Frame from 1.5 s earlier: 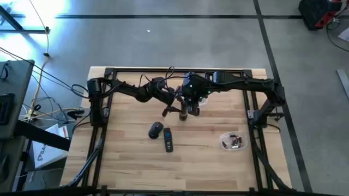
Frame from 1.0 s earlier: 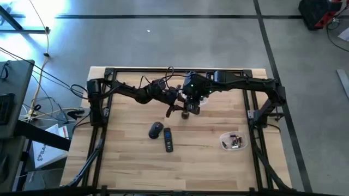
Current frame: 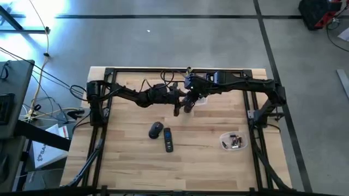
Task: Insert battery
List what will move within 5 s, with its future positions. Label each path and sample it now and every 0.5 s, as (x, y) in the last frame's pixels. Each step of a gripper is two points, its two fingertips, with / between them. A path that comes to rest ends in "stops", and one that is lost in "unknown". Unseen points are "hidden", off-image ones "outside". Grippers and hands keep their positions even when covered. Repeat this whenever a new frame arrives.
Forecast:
left gripper: (188, 103)/(189, 97) (185, 107)/(188, 99) (183, 110)/(187, 102) (183, 107)/(186, 100) (184, 106)/(187, 100) (185, 104)/(188, 98) (187, 103)/(190, 97) (189, 102)/(191, 96) (191, 102)/(192, 96) (190, 103)/(192, 97) (186, 105)/(190, 98)

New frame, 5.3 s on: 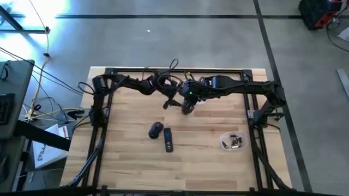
black flashlight: (187, 105) (187, 105) (187, 104) (191, 103) (191, 102) (190, 103) (192, 106) (194, 109) (196, 110) stops
left gripper: (184, 107)/(189, 100) (183, 107)/(189, 100) (185, 105)/(190, 100) (189, 103)/(192, 98) (192, 102)/(193, 97) (193, 102)/(194, 96) (192, 107)/(194, 100) (194, 112)/(197, 105) (196, 114)/(199, 107) stops
right gripper: (185, 99)/(191, 102) (185, 99)/(191, 102) (186, 99)/(191, 102) (189, 98)/(193, 101) (189, 97)/(192, 102) (187, 99)/(191, 103) (188, 100)/(194, 105) (190, 103)/(198, 106) (193, 104)/(201, 105) (195, 105)/(202, 105) (197, 106)/(203, 105)

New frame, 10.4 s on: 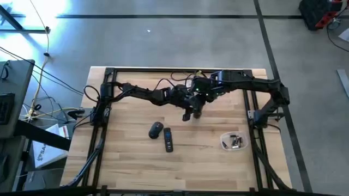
right gripper: (198, 101)/(202, 105) (197, 97)/(205, 100) (197, 101)/(204, 101) (197, 104)/(203, 102) (197, 102)/(203, 103) (198, 99)/(203, 102) (198, 98)/(206, 101) (197, 100)/(204, 100) stops

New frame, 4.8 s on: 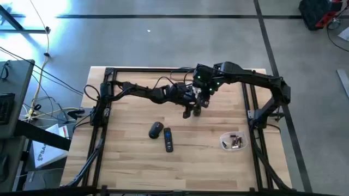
right gripper: (198, 97)/(203, 100) (198, 96)/(203, 100) (198, 99)/(203, 98) (198, 99)/(203, 98) (198, 97)/(203, 100) (200, 96)/(206, 101) (206, 98)/(213, 100) (204, 103)/(212, 102) (202, 103)/(209, 101) (201, 101)/(207, 100) (202, 99)/(208, 100)

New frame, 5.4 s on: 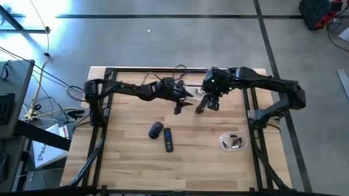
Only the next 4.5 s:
black flashlight: (203, 103) (185, 105) (178, 105) (180, 105) (184, 106) (187, 108) (185, 109) (183, 110) stops
left gripper: (194, 104)/(194, 96) (172, 102)/(172, 94) (171, 108)/(170, 100) (172, 104)/(172, 96) (177, 103)/(180, 98) (179, 105)/(184, 101) (177, 108)/(181, 105) (176, 110)/(179, 107) stops
right gripper: (203, 97)/(209, 100) (192, 100)/(193, 105) (187, 104)/(185, 109) (190, 108)/(187, 113) (193, 111)/(190, 114) (194, 111)/(191, 115) (190, 110)/(187, 114) (187, 109)/(185, 114) stops

